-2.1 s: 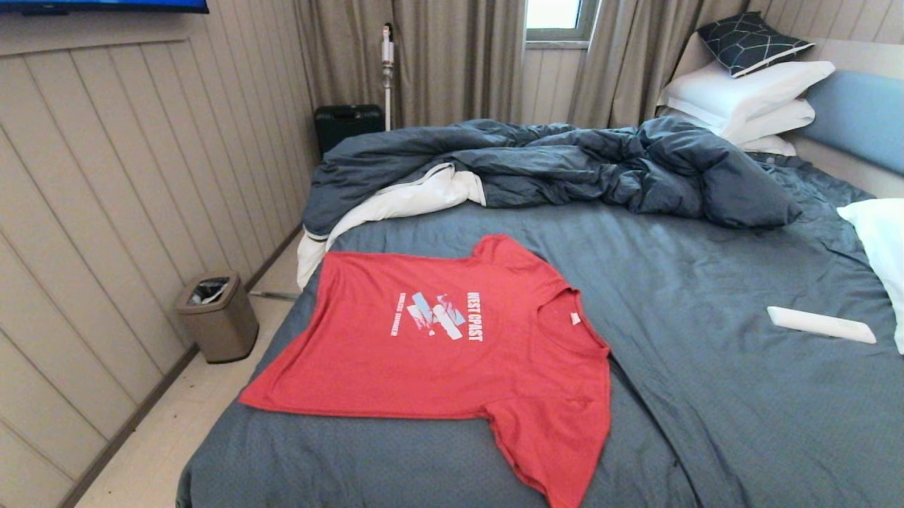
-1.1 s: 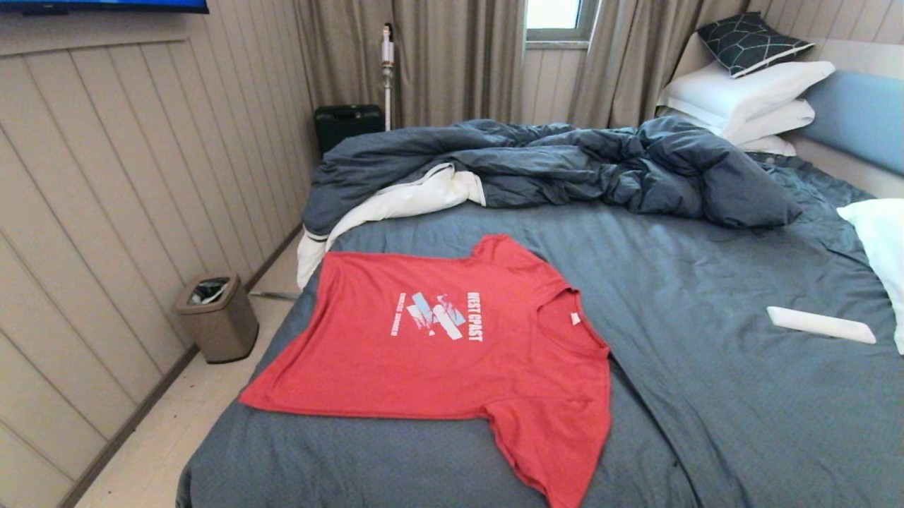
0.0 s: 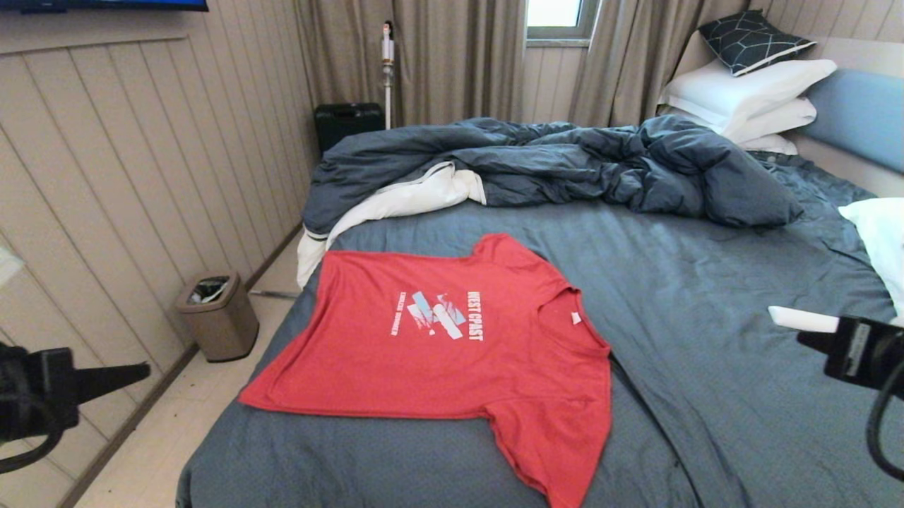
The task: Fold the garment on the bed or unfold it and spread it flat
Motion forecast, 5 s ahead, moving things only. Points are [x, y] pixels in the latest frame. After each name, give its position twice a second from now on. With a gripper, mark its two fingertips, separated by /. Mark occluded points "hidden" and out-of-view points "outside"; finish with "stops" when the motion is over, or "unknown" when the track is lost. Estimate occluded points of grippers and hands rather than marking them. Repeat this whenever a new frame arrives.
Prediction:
robot's left gripper: [143, 376]/[145, 376] [250, 377]/[275, 368] [274, 365]/[316, 348] [282, 372]/[330, 354] [278, 378]/[329, 361] [274, 376]/[327, 357] [274, 374]/[327, 355] [275, 372]/[328, 354] [274, 372]/[327, 354] [261, 379]/[316, 359] [252, 382]/[308, 361]
robot's right gripper: [796, 333]/[799, 334] [688, 376]/[726, 387] [660, 375]/[716, 390] [618, 385]/[676, 399] [590, 378]/[647, 393] [577, 378]/[635, 392] [568, 381]/[625, 394] [572, 385]/[613, 394] [595, 394]/[596, 394] [599, 394]/[601, 395] [601, 398]/[603, 398]

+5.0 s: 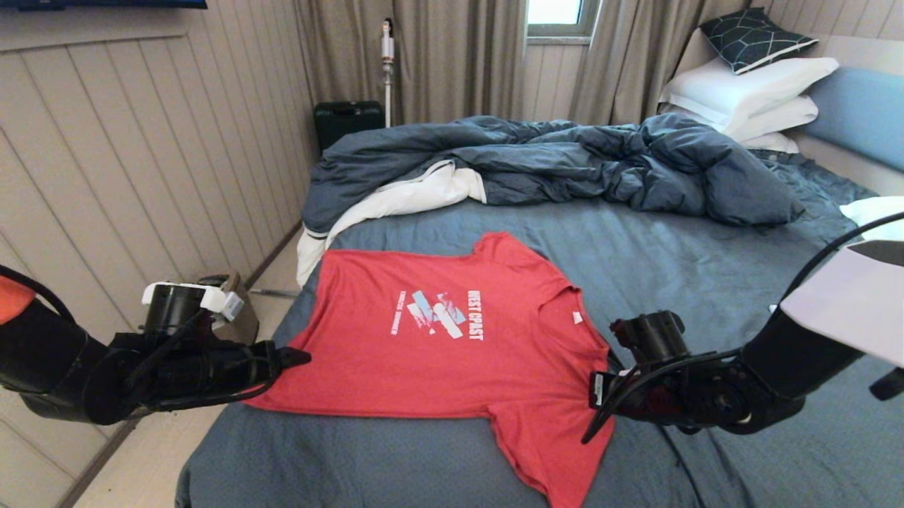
robot's left gripper: [252, 382]/[308, 361] [244, 374]/[298, 354] [242, 371]/[296, 354] [241, 384]/[297, 370] [236, 403]/[296, 389] [233, 421]/[294, 404] [235, 410]/[293, 389] [241, 413]/[283, 398] [263, 401]/[264, 400] [251, 401]/[252, 401] [234, 427]/[235, 427]
robot's right gripper: [601, 398]/[603, 398] [604, 392]/[605, 393] [604, 391]/[605, 392] [604, 391]/[606, 391] [604, 391]/[606, 391] [605, 391]/[607, 392] [605, 391]/[607, 392] [605, 391]/[607, 391] [608, 392]/[610, 392] [616, 396]/[618, 396] [636, 409]/[638, 410]

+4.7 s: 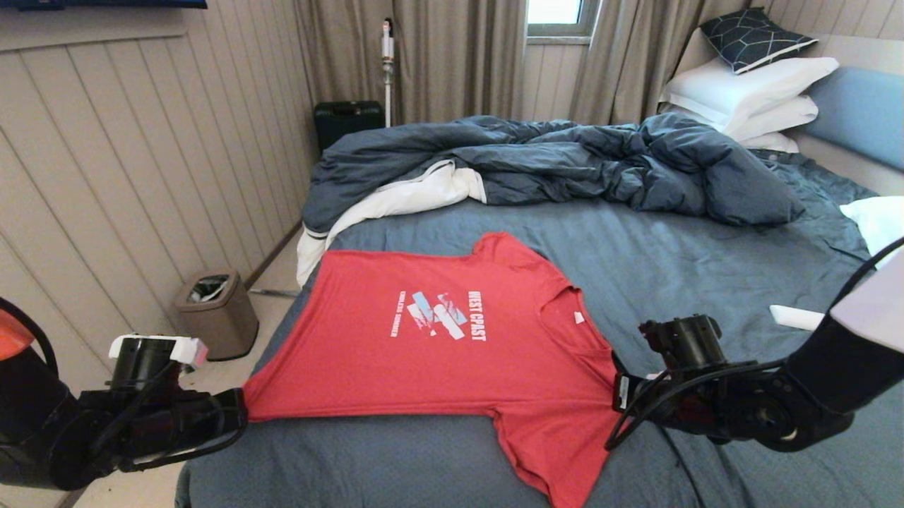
red T-shirt: [453, 347] [455, 358] [456, 374] [459, 384] [464, 379] [464, 371] stops
robot's left gripper: [240, 419]/[242, 419] [229, 433]/[231, 433] [221, 459]/[222, 459] [203, 483]/[205, 482] [220, 431]/[222, 431] [246, 400]/[248, 400] [254, 405]/[255, 404] [262, 395]/[263, 395] [249, 400]/[277, 391] [225, 396]/[274, 380] [199, 438]/[230, 428]
robot's right gripper: [625, 401]/[627, 401] [644, 414]/[647, 414] [668, 436]/[670, 436] [692, 448]/[694, 449] [670, 407]/[672, 407] [635, 379]/[637, 379] [631, 386]/[633, 386] [626, 381]/[628, 382] [614, 379]/[643, 386] [616, 373]/[668, 386] [665, 412]/[698, 419]

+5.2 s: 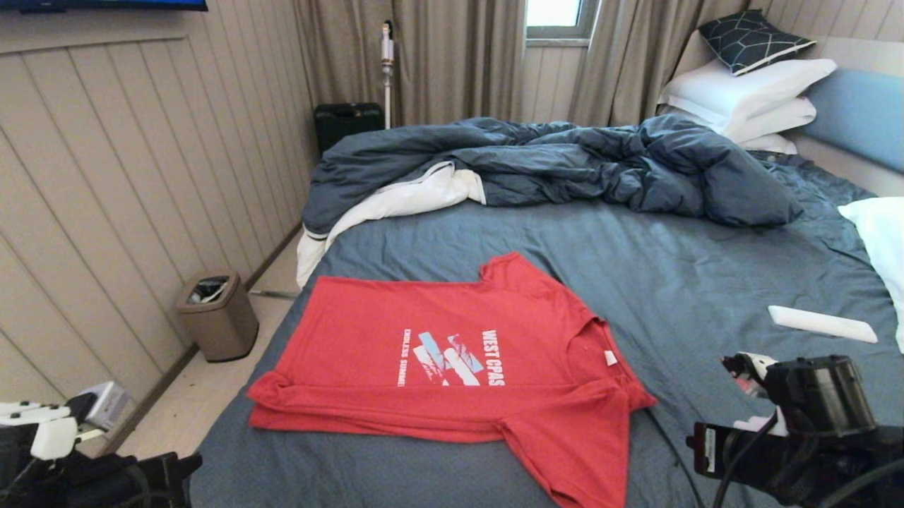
robot's left gripper: [197, 464]/[198, 463] [189, 459]/[190, 458] [194, 445]/[195, 444] [197, 446]/[199, 446] [200, 445]/[201, 444] [206, 416]/[207, 415] [207, 417]/[209, 416] [207, 417]/[209, 416] [207, 411]/[208, 411] stops
robot's right gripper: [689, 439]/[691, 440] [662, 461]/[668, 461] [614, 479]/[659, 475] [593, 490]/[653, 483] [575, 489]/[638, 480] [593, 489]/[617, 485] [602, 473]/[604, 472] [586, 398]/[588, 398] [581, 348]/[583, 348] [574, 326]/[576, 327] [561, 337]/[583, 339]

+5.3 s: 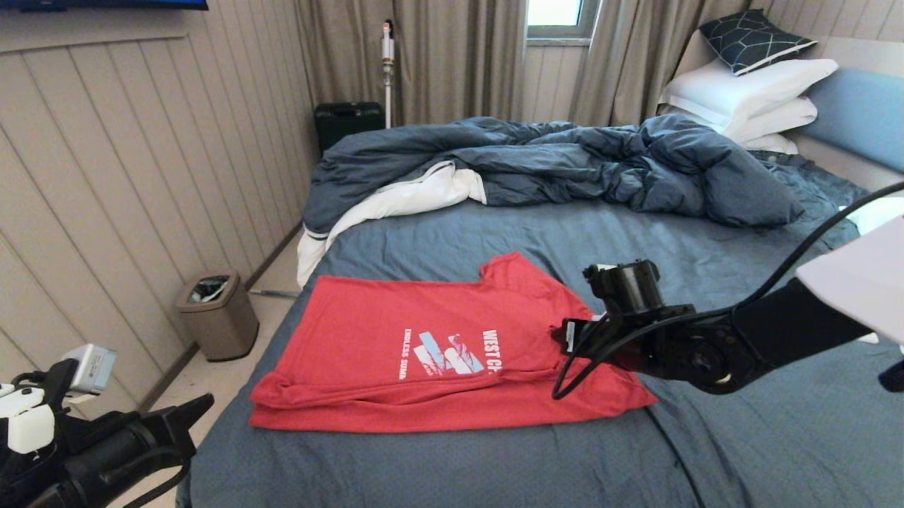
robot's left gripper: [206, 405]/[207, 404] [202, 405]/[203, 404] [211, 424]/[213, 424] [246, 426]/[247, 426] [270, 424]/[271, 424] [278, 420]/[279, 420] [285, 410]/[287, 410] [289, 390]/[290, 390] [297, 355]/[298, 355] [283, 347]/[285, 347] [233, 368]/[235, 368]
robot's right gripper: [557, 334]/[597, 338] [595, 359]/[626, 361] [672, 409]/[674, 409] [685, 399]/[687, 399] [682, 395]/[684, 396] [676, 387]/[679, 388] [675, 386]/[677, 386] [672, 384]/[675, 384] [673, 383]/[675, 383] [671, 383]/[673, 383] [670, 366]/[672, 366]

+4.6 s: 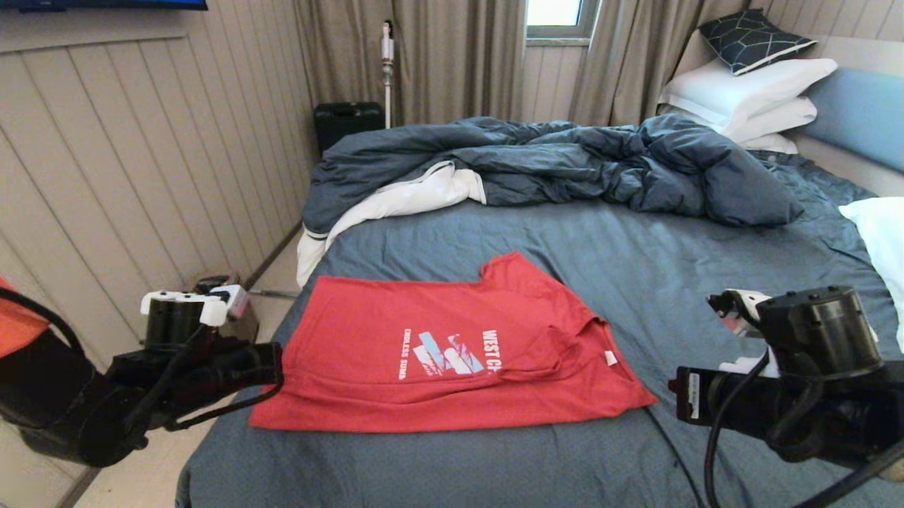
robot's left gripper: [276, 357]/[277, 356] [225, 367]/[227, 367] [230, 422]/[232, 421] stops
robot's right gripper: [671, 382]/[673, 382] [665, 356]/[667, 357] [607, 379]/[609, 379] [561, 389]/[563, 389] [534, 378]/[536, 378] [528, 374]/[530, 374] [525, 349]/[527, 349] [529, 328]/[531, 328] [563, 371]/[566, 371] [549, 368]/[550, 367] [532, 333]/[534, 333]

